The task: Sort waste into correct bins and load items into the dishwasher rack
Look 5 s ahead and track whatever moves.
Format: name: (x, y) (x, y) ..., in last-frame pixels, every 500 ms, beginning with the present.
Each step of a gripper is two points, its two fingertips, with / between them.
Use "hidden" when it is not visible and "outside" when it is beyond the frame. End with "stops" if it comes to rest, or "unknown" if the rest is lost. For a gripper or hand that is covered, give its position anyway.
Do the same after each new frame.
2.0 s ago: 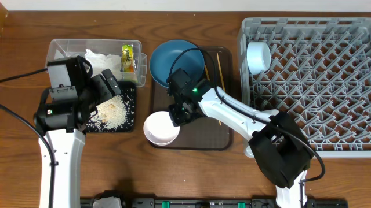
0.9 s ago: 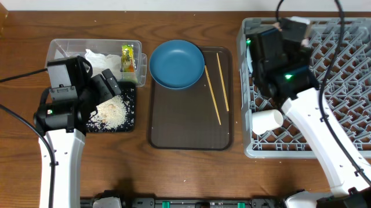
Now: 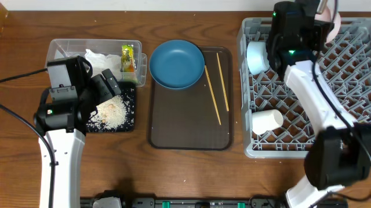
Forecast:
pale pink bowl: (326, 24) (320, 29) (309, 32) (295, 38) (288, 44) (286, 46) (286, 45) (286, 45) (286, 45) hidden (286, 45)
dark blue plate: (177, 64) (177, 64) (177, 64) (177, 64) (177, 64) (177, 64) (177, 64) (176, 69) (184, 80) (232, 49) (315, 39)
robot's right gripper: (332, 25)/(332, 25) (328, 24)/(328, 24) (313, 24)/(313, 24) (298, 27)/(299, 27) (274, 31)/(292, 18) (254, 31)/(276, 18) (198, 57)/(213, 55) (201, 79)/(207, 80) (201, 85)/(201, 85) (236, 54)/(236, 54) (360, 47)/(360, 47)

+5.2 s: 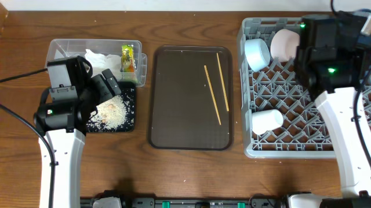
dark blue plate: (350, 40) hidden hidden (355, 81) (350, 78) (346, 63) (343, 57) hidden (308, 75) stops
robot's right gripper: outside outside outside outside outside (351, 46)/(356, 41) (339, 48)/(369, 27) (347, 32)/outside (315, 34)/(355, 25) (246, 48)/(272, 40) (203, 75)/(219, 71)

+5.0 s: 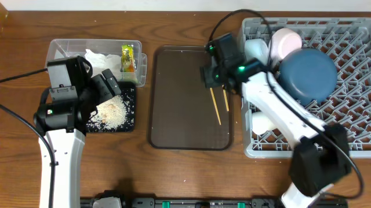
wooden chopstick: (213, 95) (213, 95) (213, 95) (212, 96) (225, 92) (265, 101) (311, 112) (314, 118) (320, 127) stops
robot's right gripper: (203, 76)/(219, 73) (206, 91)/(213, 90) (208, 97)/(215, 95) (212, 99)/(212, 99) (220, 95)/(220, 95) (284, 87)/(284, 87) (318, 111)/(318, 111) (319, 106)/(317, 119) (304, 78)/(321, 103) (229, 78)/(258, 82) (200, 72)/(228, 68)

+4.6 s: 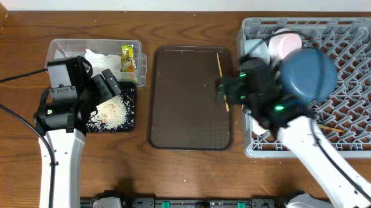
wooden chopstick: (223, 82) (223, 82) (223, 82) (223, 82) (221, 84) (229, 84) (255, 73) (287, 70) (332, 94) (328, 101) (320, 109)
robot's right gripper: (216, 83)/(244, 84) (200, 67)/(227, 63) (208, 74)/(224, 71) (211, 80)/(223, 77) (217, 84)/(222, 83) (217, 95)/(217, 95) (210, 77)/(210, 77) (297, 74)/(297, 74) (343, 92)/(343, 92) (328, 102)/(328, 102) (325, 99)/(326, 103)

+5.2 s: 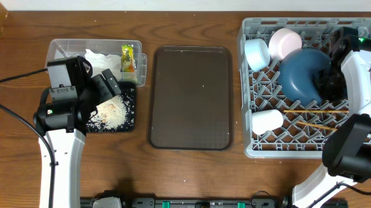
robot's left gripper: (84, 91)/(113, 79) (84, 91)/(113, 79) (84, 91)/(113, 79) (84, 91)/(113, 79) (84, 91)/(113, 79) (84, 91)/(113, 79) (84, 91)/(113, 79) (84, 91)/(113, 79) (79, 85)/(111, 78) (102, 111)/(132, 112) (103, 116)/(134, 117)
robot's right gripper: (324, 98)/(324, 98) (291, 71)/(317, 81) (286, 81)/(326, 88) (293, 59)/(337, 57) (274, 104)/(311, 100) (267, 119)/(300, 116) stops

